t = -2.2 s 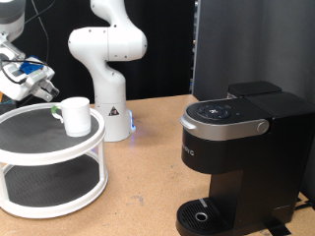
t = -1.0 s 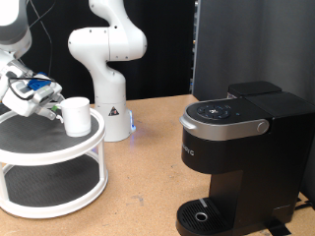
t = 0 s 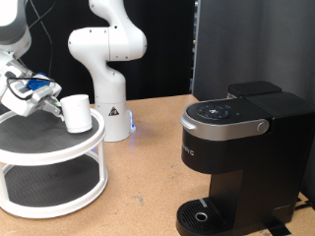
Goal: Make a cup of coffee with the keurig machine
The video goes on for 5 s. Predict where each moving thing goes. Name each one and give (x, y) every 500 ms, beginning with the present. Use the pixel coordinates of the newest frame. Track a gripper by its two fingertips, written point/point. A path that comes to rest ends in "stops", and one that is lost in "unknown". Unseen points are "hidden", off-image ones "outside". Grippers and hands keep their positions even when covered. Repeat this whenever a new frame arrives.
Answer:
white mug: (76, 114) (77, 94) (84, 91) (95, 99) (113, 106) (119, 111) (125, 116) (130, 125) (138, 150) (145, 166) (154, 172)
robot gripper: (59, 113)/(61, 108) (60, 95)/(62, 90) (67, 92)/(69, 87) (78, 98)/(81, 94) (94, 103)/(97, 99) (100, 107)/(103, 103) (107, 112)/(110, 107) (111, 121)/(114, 116) (120, 144)/(123, 140) (126, 161)/(129, 156) (135, 167)/(138, 163)

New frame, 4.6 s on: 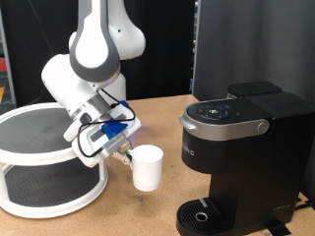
white mug: (146, 167) (156, 174) (169, 178) (179, 189) (189, 199) (196, 198) (197, 200) stops
robot gripper: (127, 162)/(130, 157) (137, 169)/(140, 164) (151, 174)/(154, 169) (160, 183)/(163, 179) (170, 193)/(173, 188) (177, 194)/(181, 188) (172, 197)/(181, 184) (166, 199)/(181, 181) (158, 191)/(173, 170) (146, 175)/(161, 153) (147, 165)/(161, 141)

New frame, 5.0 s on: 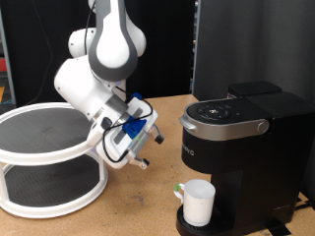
robot gripper: (147, 165)/(161, 141) (146, 146)/(159, 120) (161, 120)/(169, 93) (166, 98)/(172, 77) (172, 75)/(176, 61) (180, 83)/(175, 79) (174, 87)/(158, 80) (178, 81)/(153, 72) (198, 59)/(171, 55) (219, 44)/(191, 43) (239, 40)/(209, 40)

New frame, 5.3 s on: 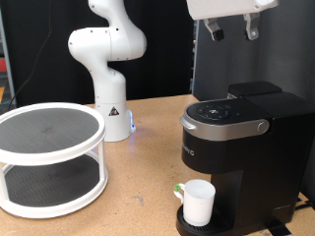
robot gripper: (251, 38)/(219, 38) (250, 41)/(218, 40) (244, 58)/(214, 54) (234, 81)/(212, 75) (222, 98)/(215, 96) (215, 110)/(210, 108) (214, 112)/(209, 110) (213, 115)/(207, 112) (209, 116)/(204, 113) (210, 113)/(206, 111) (212, 111)/(207, 109)

